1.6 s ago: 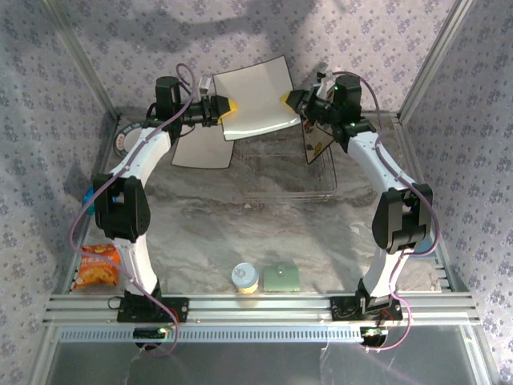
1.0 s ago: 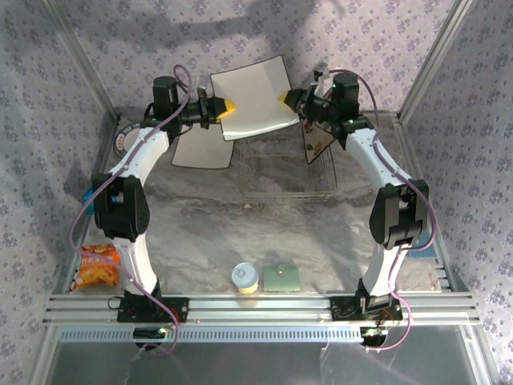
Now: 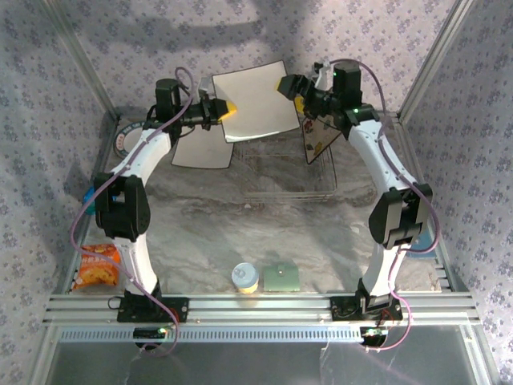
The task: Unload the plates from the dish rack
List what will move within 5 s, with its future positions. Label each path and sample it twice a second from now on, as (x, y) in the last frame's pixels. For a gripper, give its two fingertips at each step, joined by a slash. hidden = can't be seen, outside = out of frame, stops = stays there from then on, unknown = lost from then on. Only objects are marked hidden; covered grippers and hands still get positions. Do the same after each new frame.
white square plate: (256, 102) (228, 111) (200, 121) (184, 132) (187, 132) (192, 135) (198, 138) (200, 140) stops
robot's left gripper: (234, 110)/(234, 109) (207, 112)/(207, 111) (183, 124)/(184, 123) (176, 147)/(177, 146) (181, 146)/(181, 145) (189, 152)/(189, 151) (196, 156)/(196, 155) (197, 156)/(197, 155) stops
robot's right gripper: (276, 87)/(290, 101) (311, 88)/(340, 95) (325, 95)/(357, 100) (325, 98)/(357, 103) (325, 103)/(356, 107) stops

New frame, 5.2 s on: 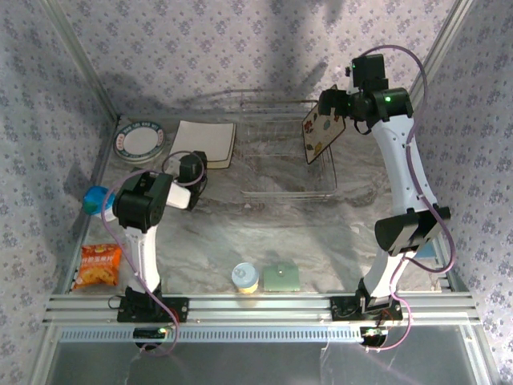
robot's left gripper: (201, 157)/(201, 154) (200, 161)/(201, 151) (199, 164)/(202, 148) (200, 166)/(204, 148) (201, 166)/(209, 144) (203, 167)/(213, 145) (207, 176)/(218, 155) (173, 120)/(202, 112) (145, 118)/(176, 118) (150, 122)/(180, 122) (151, 123)/(181, 123)
robot's right gripper: (327, 104)/(359, 108) (327, 103)/(359, 107) (326, 102)/(359, 106) (328, 102)/(360, 106) (328, 102)/(359, 106) (328, 102)/(360, 106) (330, 102)/(361, 107) (335, 107)/(366, 112) (329, 117)/(353, 119) (336, 118)/(341, 119) (333, 117)/(335, 117)

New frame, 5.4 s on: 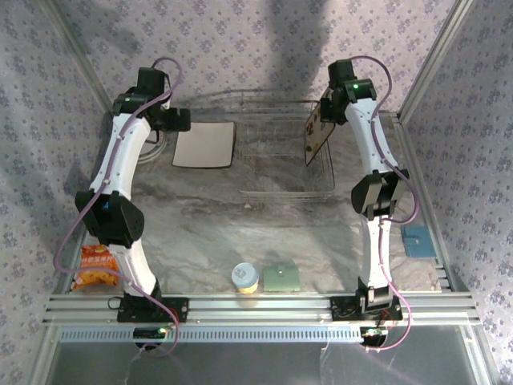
floral square plate: (320, 124) (323, 102) (319, 96) (285, 105) (278, 106) (273, 105) (261, 106) (248, 107) (248, 109) (248, 110) (225, 114)
robot's left gripper: (152, 123)/(182, 123) (153, 123)/(183, 123) (155, 125)/(185, 125) (160, 126)/(189, 125) (162, 125)/(191, 124) (202, 124)/(218, 113) (229, 116)/(233, 102) (232, 112)/(233, 104) (231, 111)/(231, 110) (231, 113)/(231, 112) (213, 114)/(213, 113)
robot's right gripper: (331, 117)/(333, 117) (336, 99)/(338, 99) (335, 90)/(337, 90) (305, 104)/(306, 105) (305, 112)/(306, 113) (300, 108)/(301, 109) (288, 109)/(289, 110) (276, 107)/(277, 108) (275, 105)/(276, 105) (268, 93)/(282, 106) (284, 85)/(305, 93)

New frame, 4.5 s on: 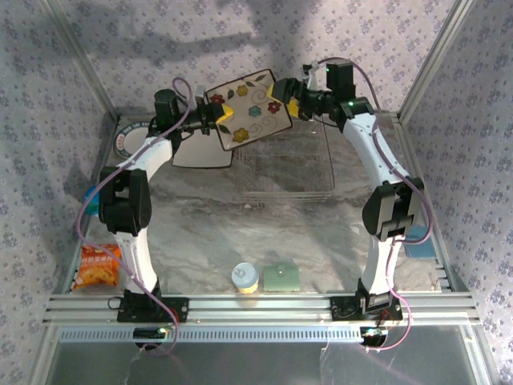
floral square plate: (248, 110) (225, 114) (205, 124) (194, 132) (194, 132) (196, 136) (199, 140) stops
robot's left gripper: (231, 113)/(231, 112) (213, 114)/(214, 112) (190, 131)/(190, 129) (182, 141)/(182, 139) (186, 142)/(186, 141) (187, 144)/(187, 143) (191, 150)/(191, 149) (192, 151)/(193, 150) (193, 151)/(193, 150) (194, 152)/(194, 150) (193, 150)/(195, 142)
robot's right gripper: (268, 93)/(282, 106) (283, 85)/(304, 93) (319, 93)/(350, 96) (338, 103)/(371, 104) (338, 106)/(371, 106) stops

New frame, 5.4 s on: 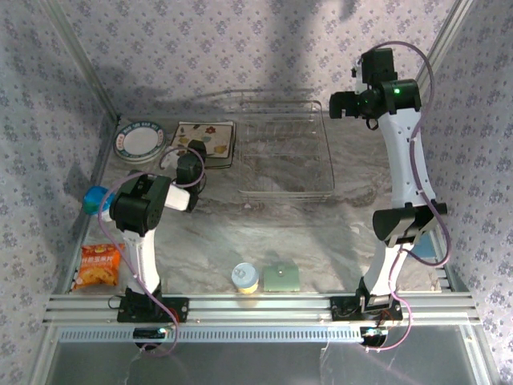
robot's left gripper: (195, 152)/(197, 141) (196, 156)/(199, 142) (199, 161)/(205, 144) (202, 164)/(210, 146) (205, 166)/(216, 149) (197, 160)/(214, 141) (146, 141)/(175, 136) (148, 174)/(177, 173) (144, 177)/(173, 175) (142, 187)/(169, 184) (142, 186)/(169, 182)
robot's right gripper: (338, 109)/(371, 108) (336, 110)/(369, 109) (336, 109)/(369, 108) (335, 108)/(368, 108) (335, 108)/(367, 108) (336, 110)/(369, 110) (359, 149)/(390, 153) (351, 181)/(380, 185) (348, 179)/(376, 182) (348, 179)/(375, 183) (346, 183)/(374, 186)

